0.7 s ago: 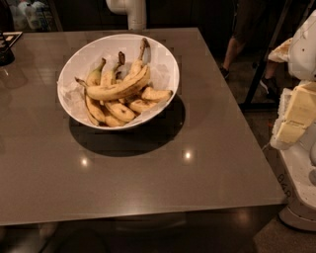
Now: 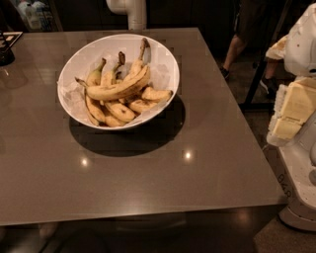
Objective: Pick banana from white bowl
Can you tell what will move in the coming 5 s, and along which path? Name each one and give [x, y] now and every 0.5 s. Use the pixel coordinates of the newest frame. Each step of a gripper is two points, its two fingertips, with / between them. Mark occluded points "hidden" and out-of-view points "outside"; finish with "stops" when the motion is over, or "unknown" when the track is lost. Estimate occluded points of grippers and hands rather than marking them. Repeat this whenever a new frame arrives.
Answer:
robot gripper: [274, 143]/[267, 55] [255, 131]/[240, 44] [245, 124]/[227, 38] [216, 109]/[190, 22] [197, 104]/[167, 21] [180, 100]/[148, 22] [159, 89]/[125, 16] [146, 90]/[114, 28] [139, 98]/[115, 48] [134, 104]/[117, 64] [135, 107]/[120, 74]

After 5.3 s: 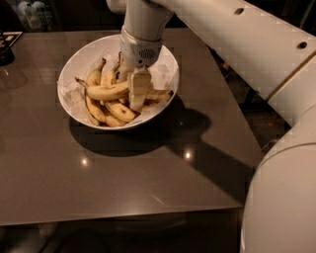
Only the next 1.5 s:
long yellow banana: [119, 88] [118, 87] [117, 82] [114, 78]
robot gripper: [135, 109]/[123, 81] [132, 99]/[127, 84] [132, 95]/[126, 79] [133, 94]/[127, 76]

